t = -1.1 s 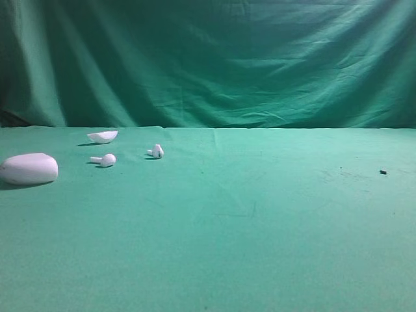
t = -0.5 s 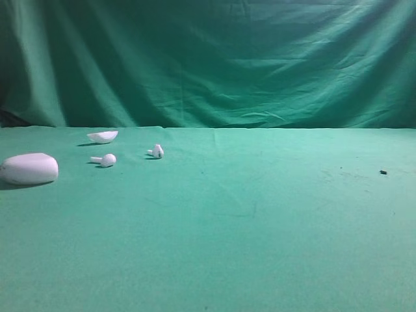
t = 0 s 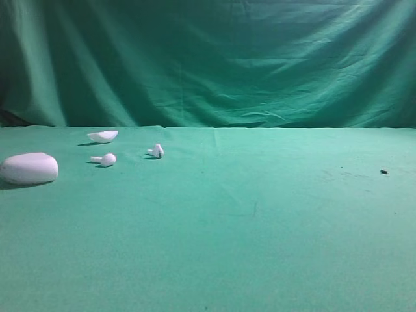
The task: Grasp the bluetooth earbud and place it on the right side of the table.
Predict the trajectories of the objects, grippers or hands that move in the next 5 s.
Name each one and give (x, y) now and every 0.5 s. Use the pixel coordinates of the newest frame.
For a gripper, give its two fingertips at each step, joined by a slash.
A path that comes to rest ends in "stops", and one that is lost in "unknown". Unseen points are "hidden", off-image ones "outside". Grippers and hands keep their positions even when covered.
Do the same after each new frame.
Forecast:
white bluetooth earbud: (156, 151) (156, 151) (156, 151) (156, 151) (156, 151) (156, 151) (153, 151) (172, 106) (268, 28) (367, 5) hidden
black robot gripper: outside outside outside (205, 68)/(216, 66) (154, 133)/(185, 127) (142, 156)/(177, 149) (146, 158)/(162, 154) (167, 109)/(179, 108) (265, 28)/(277, 27) (380, 52)/(390, 51) (413, 154)/(415, 152)

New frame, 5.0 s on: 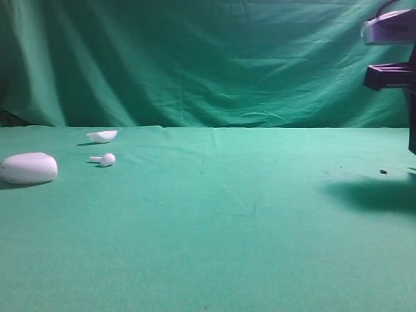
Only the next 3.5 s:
black robot gripper: (415, 154)/(415, 152) (398, 159)/(415, 156) outside outside outside outside outside outside

